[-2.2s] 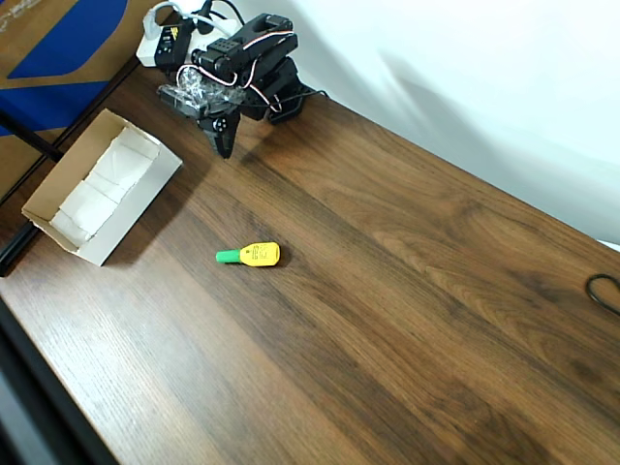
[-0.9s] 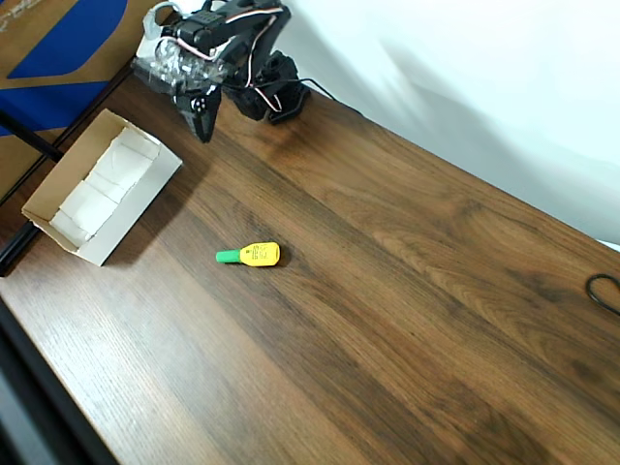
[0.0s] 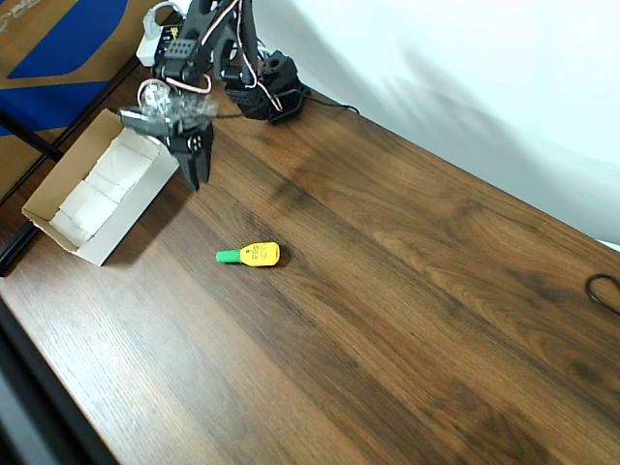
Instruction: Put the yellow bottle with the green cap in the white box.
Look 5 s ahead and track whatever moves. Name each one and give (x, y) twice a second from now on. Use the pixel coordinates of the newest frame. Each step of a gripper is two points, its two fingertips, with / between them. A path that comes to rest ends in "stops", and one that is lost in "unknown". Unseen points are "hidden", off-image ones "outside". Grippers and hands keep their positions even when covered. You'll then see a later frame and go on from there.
gripper: (158, 201)/(168, 203) (206, 232)/(225, 231) (213, 248)/(243, 246) (188, 263)/(216, 265) (195, 272)/(222, 274) (204, 273)/(247, 273) (219, 272)/(259, 269) (197, 274)/(236, 276) (212, 256)/(247, 258) (199, 255)/(234, 258) (213, 270)/(247, 273)

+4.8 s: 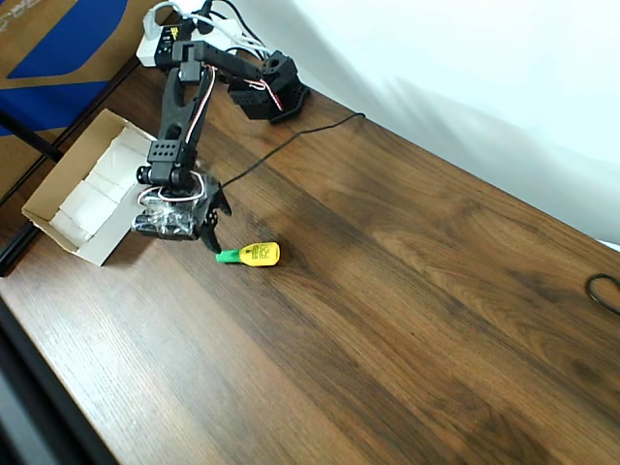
yellow bottle with green cap: (251, 255) (256, 253) (258, 256) (257, 255) (256, 254) (258, 256) (258, 256) (257, 251) (254, 243) (250, 233) (225, 209)
gripper: (204, 268)/(239, 272) (220, 271)/(251, 274) (213, 268)/(243, 271) (229, 274)/(269, 268) (239, 273)/(282, 264) (232, 278)/(277, 272) (236, 287)/(277, 281) (242, 285)/(279, 279) (251, 275)/(285, 266) (256, 272)/(263, 270) (238, 264)/(245, 263)

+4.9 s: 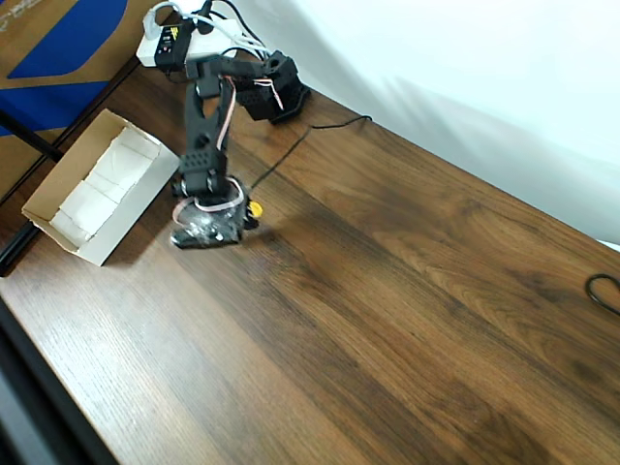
yellow bottle with green cap: (235, 216) (185, 179) (114, 111) (101, 121) (88, 131) (76, 140) (83, 167) (88, 183) stops
gripper: (247, 268)/(254, 266) (173, 230)/(179, 230) (63, 146)/(66, 150) (39, 147)/(40, 152) (31, 159)/(32, 163) (33, 162)/(33, 167) (35, 164)/(37, 188) (56, 151)/(56, 151) (126, 134)/(126, 134) (165, 169)/(165, 169) (180, 168)/(180, 168)

